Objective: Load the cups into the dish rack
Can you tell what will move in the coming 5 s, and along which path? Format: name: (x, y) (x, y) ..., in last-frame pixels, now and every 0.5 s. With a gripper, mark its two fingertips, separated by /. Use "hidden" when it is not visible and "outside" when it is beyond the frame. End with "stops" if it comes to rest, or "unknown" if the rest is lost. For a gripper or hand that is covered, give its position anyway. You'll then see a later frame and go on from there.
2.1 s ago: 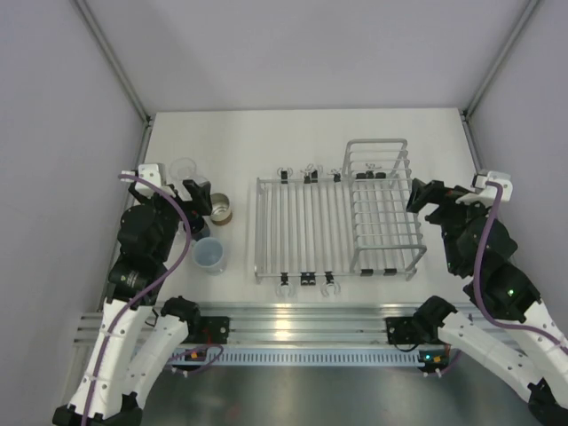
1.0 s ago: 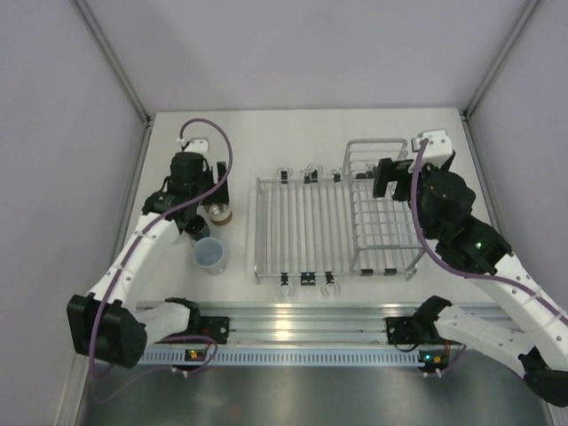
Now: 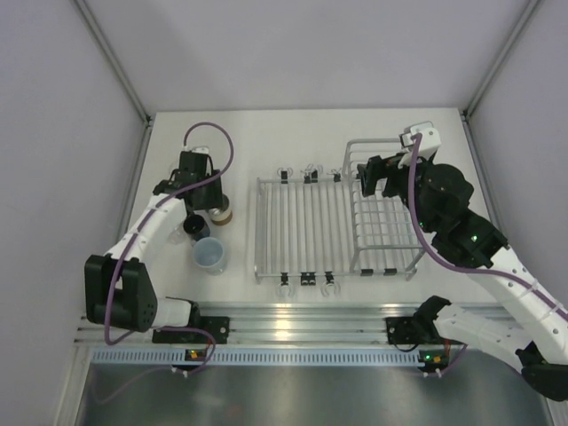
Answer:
cream metal cup with brown band: (220, 209) (222, 210) (224, 210) (225, 201) (244, 172) (264, 163) (281, 171) (293, 175) (301, 173) stops
robot's left gripper: (199, 205)/(218, 203) (200, 212)/(218, 210) (210, 209)/(210, 209) (213, 203)/(213, 203) (227, 165)/(227, 165) (249, 161)/(249, 161) (276, 168)/(276, 168) (281, 166)/(281, 166) (292, 164)/(292, 164) stops
robot's right gripper: (360, 164)/(397, 153) (361, 165)/(398, 154) (360, 165)/(397, 154) (360, 165)/(398, 154) (354, 166)/(391, 155) (330, 165)/(355, 144) (321, 174)/(325, 143) (317, 177)/(313, 147) (313, 179)/(310, 149) (311, 170)/(311, 150) (309, 169)/(311, 149)

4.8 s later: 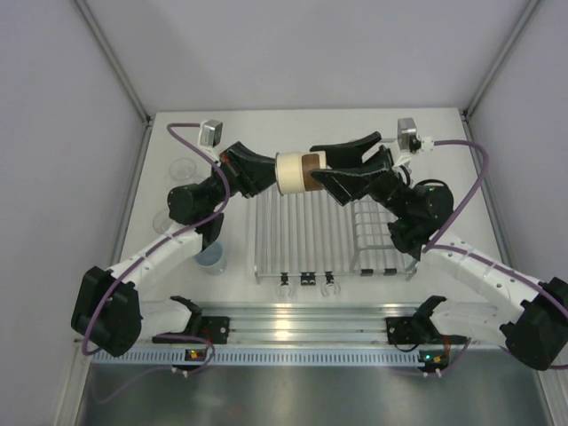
cream metal cup with brown band: (301, 172) (295, 178) (295, 185) (309, 174) (317, 162) (306, 165) (303, 193) (309, 199) (313, 196) (315, 191) (315, 191)
robot's left gripper: (293, 164)/(293, 164) (295, 161)/(293, 166) (293, 176)/(294, 181) (287, 184)/(288, 190) (271, 187)/(277, 194) (230, 159)/(244, 163) (218, 167)/(235, 171) stops
robot's right gripper: (310, 169)/(310, 149) (301, 175)/(305, 159) (299, 180)/(305, 165) (315, 163)/(327, 150) (315, 150)/(332, 139) (295, 152)/(315, 143) (286, 183)/(306, 173) (292, 190)/(312, 182) (298, 186)/(318, 180) (302, 181)/(322, 177) (302, 181)/(324, 177)

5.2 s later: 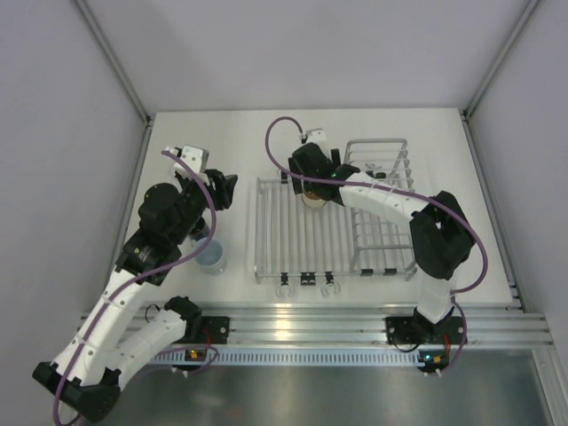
clear plastic cup: hidden hidden hidden hidden (201, 193) (201, 193) (201, 193) (201, 195) (218, 187) (242, 175) (264, 164)
robot's left gripper: (218, 170)/(236, 176) (217, 170)/(236, 176) (218, 172)/(236, 177) (219, 173)/(237, 177) (210, 177)/(226, 178) (207, 181)/(222, 180) (200, 188)/(214, 186) (208, 189)/(210, 189) (214, 187)/(214, 187) (234, 164)/(234, 164) (252, 160)/(252, 161)
robot's right gripper: (302, 183)/(329, 177) (298, 174)/(327, 166) (295, 146)/(327, 136) (318, 163)/(349, 151) (357, 169)/(392, 156) (364, 178)/(399, 165) (363, 179)/(397, 166) (360, 180)/(394, 168) (359, 181)/(392, 170) (349, 176)/(382, 165) (303, 170)/(326, 153)

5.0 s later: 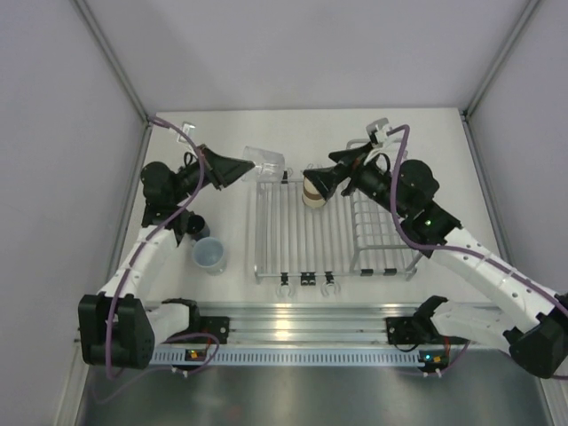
clear plastic cup: (264, 164) (265, 157) (265, 158) (266, 157) (267, 157) (268, 158) (272, 159) (274, 169) (275, 179) (276, 188) (277, 191)
robot's left gripper: (252, 162)/(252, 162) (246, 156)/(246, 156) (246, 157)/(246, 157) (247, 156)/(247, 156) (248, 157)/(248, 157) (251, 155)/(248, 159) (252, 159)/(252, 165) (235, 167)/(246, 170) (197, 160)/(214, 159) (190, 167)/(207, 166) (189, 167)/(207, 166)
robot's right gripper: (305, 170)/(330, 154) (294, 167)/(308, 146) (284, 166)/(295, 148) (277, 163)/(285, 145) (272, 154)/(277, 141) (268, 158)/(274, 146) (275, 155)/(286, 144) (293, 149)/(308, 137) (271, 166)/(290, 154) (267, 194)/(283, 181) (267, 191)/(283, 179)

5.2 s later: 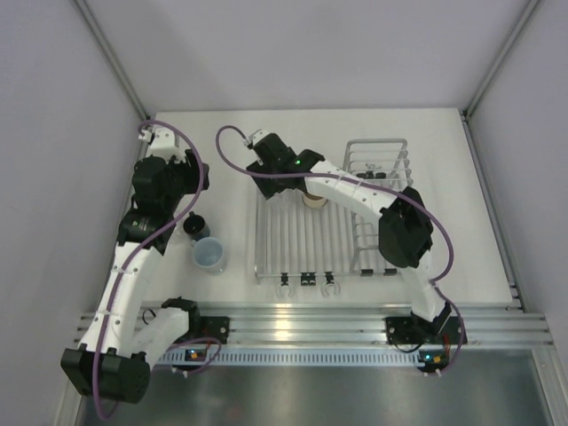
clear plastic cup: hidden hidden hidden hidden hidden hidden (185, 174) (184, 179) (191, 176) (223, 141) (248, 138)
robot's left gripper: (189, 168)/(207, 166) (187, 170)/(208, 168) (186, 170)/(207, 167) (181, 171)/(202, 168) (180, 179)/(199, 177) (188, 170)/(204, 168) (182, 171)/(197, 169) (188, 176)/(192, 175) (196, 171)/(197, 171) (224, 132)/(225, 132) (241, 126)/(241, 126)
robot's right gripper: (267, 191)/(282, 179) (265, 190)/(281, 178) (265, 191)/(287, 175) (276, 173)/(302, 159) (294, 161)/(323, 147) (324, 168)/(355, 154) (335, 176)/(366, 163) (340, 182)/(371, 169) (338, 186)/(368, 173) (321, 184)/(350, 170) (304, 161)/(324, 145)

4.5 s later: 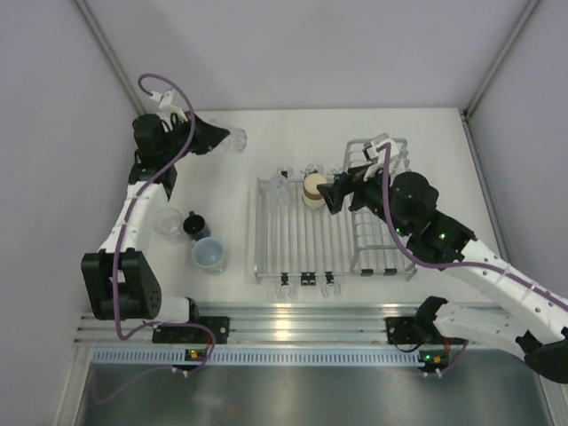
clear plastic cup: (226, 138) (250, 138) (270, 142) (269, 140) (272, 143) (272, 145) (272, 144) (271, 143) (278, 143) (299, 137) (310, 152)
robot's left gripper: (227, 131)/(228, 131) (241, 126)/(241, 126) (261, 132)/(260, 132) (260, 131)/(260, 130) (263, 134)/(263, 134) (263, 136)/(263, 135) (263, 135)/(263, 135) (262, 134)/(261, 134) (265, 138)/(260, 134) (268, 144)/(264, 139) (239, 121)/(249, 121)
robot's right gripper: (319, 184)/(347, 169) (302, 159)/(322, 144) (279, 158)/(292, 145) (278, 154)/(291, 140) (284, 152)/(299, 136) (283, 153)/(298, 138) (278, 153)/(291, 140) (272, 151)/(281, 141) (277, 151)/(289, 142) (309, 127)/(327, 117) (315, 150)/(337, 138)

